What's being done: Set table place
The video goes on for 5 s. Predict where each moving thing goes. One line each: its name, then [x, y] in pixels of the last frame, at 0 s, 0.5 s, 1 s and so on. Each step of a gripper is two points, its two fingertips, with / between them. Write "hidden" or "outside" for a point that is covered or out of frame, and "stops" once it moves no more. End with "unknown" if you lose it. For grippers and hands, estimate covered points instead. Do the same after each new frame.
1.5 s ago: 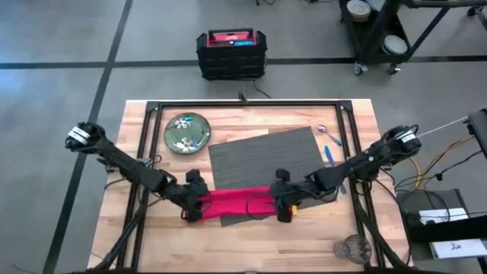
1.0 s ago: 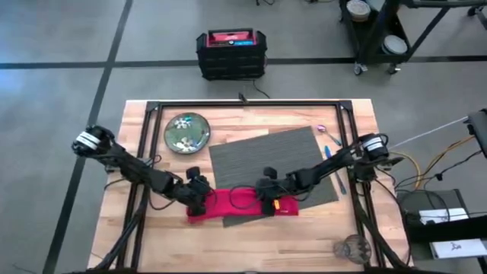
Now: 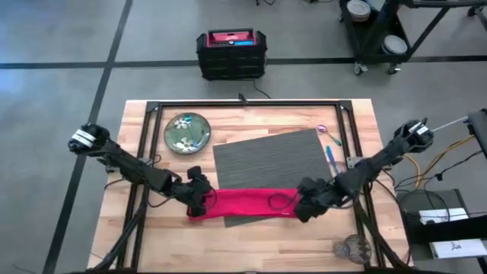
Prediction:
red cloth napkin: [243, 203] [245, 203] [247, 203] [248, 203] [244, 204] [236, 204] [228, 206] [224, 207] stops
left gripper: [203, 201]/[203, 207] [205, 202]/[205, 208] [208, 202]/[208, 208] [208, 203]/[208, 209] [209, 204]/[209, 210] [209, 204]/[209, 210] [207, 203]/[207, 209] [203, 200]/[203, 206] [205, 200]/[205, 206] [208, 199]/[208, 206] [221, 199]/[219, 207]
right gripper: [295, 199]/[297, 210] [295, 199]/[296, 208] [295, 199]/[296, 205] [292, 198]/[293, 203] [273, 196]/[274, 200] [245, 196]/[246, 200] [220, 196]/[221, 201] [212, 199]/[213, 204] [223, 198]/[224, 205] [233, 196]/[234, 205] [259, 192]/[260, 203]

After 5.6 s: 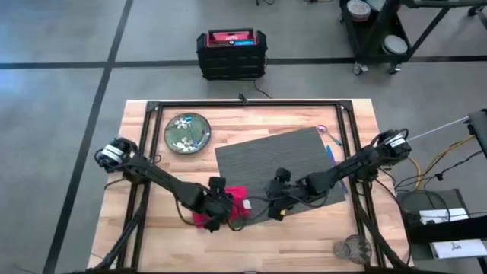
red cloth napkin: [221, 206] [221, 206] [221, 206] [216, 207] [213, 208] [211, 210] [209, 211] [210, 213] stops
left gripper: [231, 201]/[229, 212] [230, 203]/[229, 209] [210, 205]/[209, 209] [201, 210]/[199, 214] [196, 213]/[195, 217] [193, 217]/[191, 220] [190, 219]/[188, 223] [188, 219]/[187, 223] [187, 219]/[185, 223] [189, 216]/[188, 223] [195, 215]/[193, 225]
right gripper: [267, 194]/[268, 205] [266, 194]/[267, 205] [266, 194]/[267, 205] [266, 194]/[266, 205] [254, 195]/[255, 206] [239, 195]/[242, 206] [227, 196]/[230, 206] [227, 196]/[230, 205] [227, 197]/[229, 203] [225, 199]/[227, 205] [224, 200]/[228, 209]

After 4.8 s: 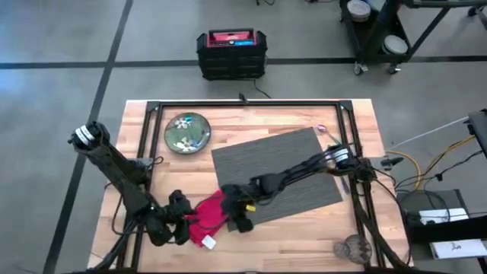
red cloth napkin: [209, 216] [209, 216] [209, 217] [206, 216] [199, 216] [196, 217] [195, 217] [195, 217] [196, 217] [201, 215] [209, 206]
gray placemat: [275, 177] [275, 177] [275, 177] [270, 176] [263, 185] stops
left gripper: [196, 213]/[195, 224] [193, 217]/[191, 227] [193, 217]/[192, 225] [194, 215]/[194, 224] [194, 215]/[194, 224] [190, 215]/[188, 223] [187, 215]/[183, 222] [187, 213]/[183, 219] [188, 212]/[185, 217] [192, 211]/[189, 216] [200, 205]/[198, 210]
right gripper: [223, 202]/[226, 209] [226, 198]/[230, 209] [250, 188]/[253, 197] [257, 186]/[259, 193] [253, 193]/[253, 199] [253, 193]/[254, 199] [254, 194]/[255, 200] [259, 201]/[259, 208] stops

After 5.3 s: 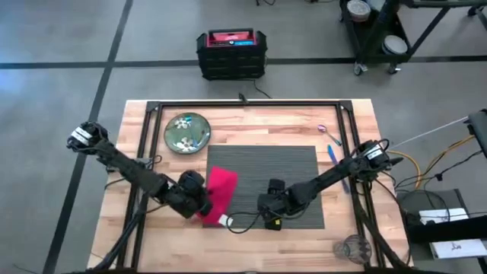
red cloth napkin: [216, 196] [218, 191] [220, 187] stops
left gripper: [208, 198]/[206, 202] [211, 194]/[210, 199] [213, 190]/[212, 197] [207, 191]/[205, 202] [202, 192]/[199, 206] [203, 195]/[200, 208] [205, 197]/[203, 208] [205, 194]/[204, 205] [206, 188]/[205, 199] [201, 165]/[198, 176] [196, 148]/[194, 155]
right gripper: [261, 204]/[261, 211] [261, 204]/[261, 211] [260, 204]/[260, 211] [260, 204]/[260, 210] [259, 203]/[259, 210] [259, 203]/[259, 210] [259, 198]/[259, 205] [264, 176]/[265, 183] [277, 146]/[279, 153] [275, 134]/[278, 141] [271, 134]/[273, 142]

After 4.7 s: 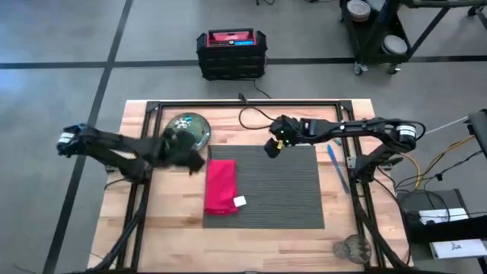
iridescent fork: [192, 132] [192, 132] [192, 132] [192, 132] [192, 130] [193, 127] hidden [215, 185] stops
left gripper: [198, 152]/[193, 162] [194, 144]/[195, 150] [191, 136]/[197, 138] [189, 130]/[197, 129] [191, 128]/[194, 127] [198, 137]/[201, 137] [210, 169]/[213, 169] [214, 184]/[217, 184] stops
right gripper: [271, 132]/[274, 139] [270, 136]/[273, 144] [270, 141]/[272, 148] [271, 145]/[273, 152] [274, 148]/[276, 154] [274, 148]/[276, 154] [274, 148]/[276, 154] [273, 149]/[275, 156] [272, 151]/[275, 157] [274, 149]/[276, 157] [278, 146]/[277, 157]

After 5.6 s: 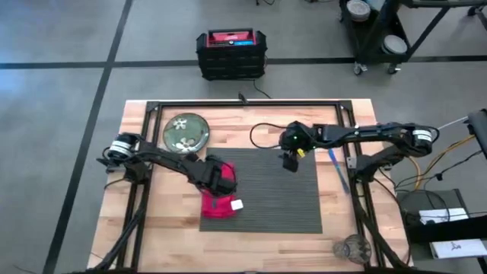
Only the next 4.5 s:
left gripper: [209, 182]/[220, 183] [198, 166]/[208, 169] [192, 153]/[200, 157] [197, 147]/[205, 151] [196, 142]/[204, 146] [196, 143]/[201, 147] [196, 147]/[200, 150] [197, 149]/[200, 152] [193, 151]/[196, 153] [189, 147]/[193, 149]
right gripper: [282, 142]/[279, 157] [269, 149]/[264, 162] [258, 154]/[251, 166] [255, 153]/[249, 166] [257, 151]/[253, 165] [259, 143]/[256, 158] stops

